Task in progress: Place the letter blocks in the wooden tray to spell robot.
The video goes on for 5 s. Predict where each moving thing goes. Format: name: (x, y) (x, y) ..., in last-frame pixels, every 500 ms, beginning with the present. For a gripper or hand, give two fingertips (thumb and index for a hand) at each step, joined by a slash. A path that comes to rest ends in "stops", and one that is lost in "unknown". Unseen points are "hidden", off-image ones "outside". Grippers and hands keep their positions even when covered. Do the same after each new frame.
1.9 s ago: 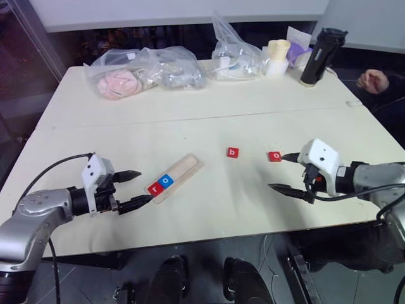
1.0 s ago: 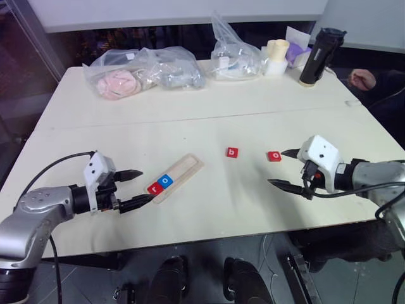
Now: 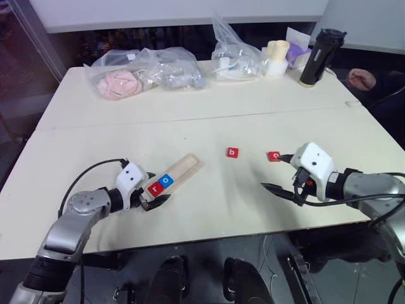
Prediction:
wooden tray: (174, 179) (174, 179) (174, 179) (190, 182) (213, 187) (229, 191) (243, 193) (246, 193) (246, 193) (242, 194) (236, 193)
red letter r block: (156, 189) (155, 189) (156, 188) (171, 187) (192, 187) (206, 188) (219, 190) (222, 190) (223, 190) (218, 192) (214, 192)
blue letter o block: (165, 181) (165, 182) (167, 181) (183, 182) (205, 186) (220, 189) (233, 190) (236, 190) (237, 191) (232, 192) (227, 191)
red letter b block: (232, 153) (231, 153) (231, 154) (237, 155) (247, 156) (251, 157) (256, 159) (257, 159) (257, 159) (252, 158) (248, 157)
red letter o block: (274, 156) (273, 156) (272, 157) (279, 159) (289, 162) (293, 164) hidden hidden hidden hidden (288, 161)
dark smartphone: hidden hidden hidden hidden (387, 80) (391, 94) (397, 100) (399, 101) (399, 101) (395, 100) (393, 101)
left gripper: (156, 175)/(171, 195) (156, 177)/(170, 197) (155, 179)/(169, 198) (170, 179)/(179, 198) (194, 178)/(197, 201) (209, 180)/(210, 203) (223, 181)/(224, 204) (225, 181)/(227, 205) (225, 180)/(227, 206) (219, 182)/(222, 209) (191, 183)/(195, 211)
right gripper: (277, 157)/(261, 184) (275, 158)/(259, 184) (274, 158)/(258, 184) (276, 158)/(260, 183) (279, 159)/(263, 184) (281, 159)/(264, 184) (281, 159)/(263, 184) (279, 161)/(261, 185) (278, 162)/(259, 186) (277, 162)/(259, 186) (274, 149)/(254, 171)
human hand on the left: (350, 75)/(348, 82) (335, 68)/(333, 73) (326, 63)/(324, 68) (354, 68)/(348, 74) (389, 75)/(380, 85) (397, 91)/(391, 103) outside outside outside (399, 94)/(396, 108) (396, 95)/(394, 109)

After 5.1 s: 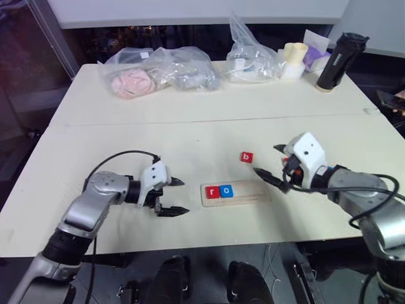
wooden tray: (235, 193) (235, 193) (228, 191) stops
red letter r block: (213, 192) (213, 191) (206, 190) stops
blue letter o block: (226, 191) (226, 191) (220, 189) stops
red letter b block: (247, 157) (247, 157) (240, 155) (238, 154) (238, 152) (263, 156) (288, 187) (283, 184) (280, 187) stops
red letter o block: (288, 161) hidden (279, 157) (279, 157) (279, 157) hidden (280, 158) stops
blue letter t block: (332, 172) (333, 173) (324, 168) (320, 166) (320, 166) (321, 166) (322, 167) (322, 167) (322, 166) hidden hidden
dark smartphone: (392, 101) (402, 110) hidden hidden (387, 102) (383, 87) (384, 92) (386, 101) (386, 101) (385, 96) (383, 91)
left gripper: (185, 184)/(189, 211) (171, 177)/(180, 203) (172, 175)/(182, 201) (173, 174)/(184, 200) (172, 174)/(184, 199) (177, 174)/(187, 201) (179, 177)/(189, 204) (178, 181)/(187, 207) stops
right gripper: (273, 146)/(252, 168) (251, 142)/(232, 157) (248, 146)/(231, 156) (246, 149)/(230, 154) (244, 149)/(228, 154) (269, 152)/(254, 158) (293, 182)/(278, 187) (289, 179)/(273, 183) (289, 177)/(266, 184) (289, 161)/(271, 179) (301, 170)/(290, 196)
human hand on the left: (396, 95)/(393, 110) outside (401, 104)/(399, 113) outside (387, 94)/(377, 101) (383, 81)/(377, 95) (383, 85)/(378, 101) (383, 93)/(381, 110) (382, 93)/(380, 108) (382, 89)/(378, 104) (382, 84)/(377, 98)
human hand on the right: outside outside outside outside (397, 121)/(392, 113) (388, 104)/(387, 99) (388, 109)/(386, 105) (390, 118)/(388, 113) (392, 116)/(389, 111) (390, 111)/(388, 106) (386, 105)/(383, 101)

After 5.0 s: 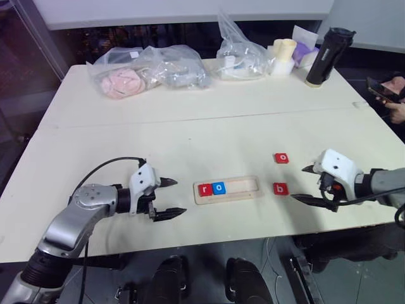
red letter b block: (280, 189) (283, 189) (282, 188) (281, 188) (280, 188) (278, 188) (249, 187) (236, 186) (233, 185) stops
dark smartphone: (383, 91) (388, 95) (387, 102) (386, 107) (385, 105) (385, 103) (387, 102) stops
right gripper: (301, 170)/(290, 196) (294, 172)/(289, 197) (288, 178)/(284, 202) (283, 177)/(281, 202) (281, 178)/(279, 200) (277, 181)/(275, 195) (248, 180)/(248, 194) (234, 179)/(236, 193) (230, 176)/(232, 195) (228, 174)/(231, 198) (227, 168)/(230, 194)
human hand on the left: (382, 84)/(377, 98) (387, 89)/(385, 103) (389, 95)/(384, 107) (387, 99)/(376, 106) (382, 99)/(372, 108) (383, 96)/(377, 110) (385, 91)/(380, 109) stops
human hand on the right: (386, 105)/(383, 101) (391, 107)/(388, 104) (393, 117)/(391, 112) (391, 123)/(389, 117) (388, 122)/(386, 116) (385, 119)/(386, 114) (388, 116)/(387, 112) stops

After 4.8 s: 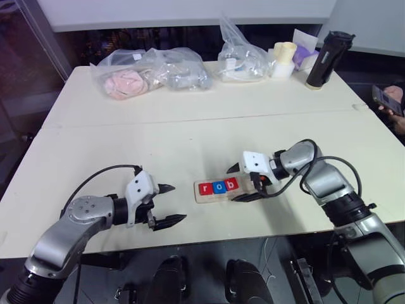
dark smartphone: (387, 101) (387, 100) (387, 94) (368, 71) hidden hidden hidden hidden hidden hidden hidden
right gripper: (227, 173)/(230, 199) (229, 160)/(229, 186) (230, 152)/(227, 178) (234, 157)/(233, 184) (237, 164)/(235, 192) (235, 168)/(233, 196) (233, 167)/(231, 194) (256, 145)/(246, 170) (276, 135)/(260, 154) (282, 141)/(265, 157) (287, 149)/(272, 160)
human hand on the left: (385, 90)/(379, 108) (386, 89)/(379, 107) (387, 84)/(379, 100) (369, 66)/(362, 74) (350, 56)/(344, 62) (347, 51)/(342, 59) outside outside outside outside outside

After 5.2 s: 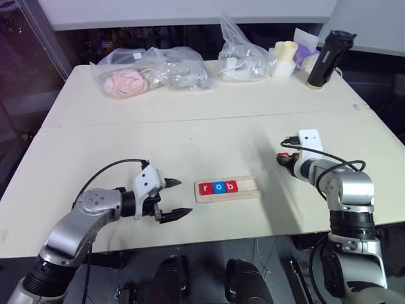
red letter o block: (283, 157) (285, 180) (283, 187) (285, 187) (285, 188) (276, 186) (255, 182) (246, 182) (244, 183) stops
right gripper: (290, 152)/(277, 158) (291, 175)/(278, 181) (291, 174)/(273, 187) (288, 174)/(280, 199) (286, 175)/(283, 199) (274, 177)/(274, 197) (254, 175)/(254, 191) (245, 175)/(246, 189) (243, 174)/(244, 194) (244, 165)/(246, 194) (270, 141)/(263, 165)

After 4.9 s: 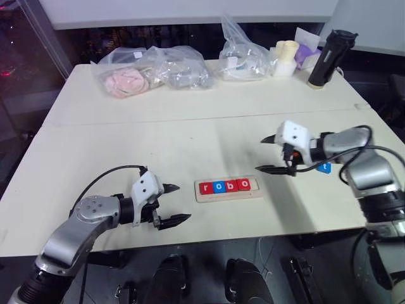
blue letter t block: (324, 167) (322, 166) (321, 166) (313, 167) (280, 173) (272, 180) (266, 185) (267, 185) (267, 185) (266, 184) (265, 180)
left gripper: (180, 187)/(191, 215) (184, 184)/(195, 212) (187, 184)/(197, 212) (186, 184)/(197, 212) (186, 185)/(197, 213) (186, 186)/(196, 214) (185, 187)/(196, 214) (185, 185)/(196, 213) (183, 185)/(194, 212) (180, 184)/(191, 211) (182, 174)/(192, 203)
right gripper: (260, 141)/(254, 168) (311, 138)/(296, 155) (329, 153)/(311, 163) (321, 162)/(306, 166) (288, 167)/(273, 173) (283, 167)/(264, 180) (280, 161)/(261, 182) (276, 166)/(270, 191) (272, 172)/(271, 198) (267, 173)/(266, 197) (265, 172)/(265, 189)

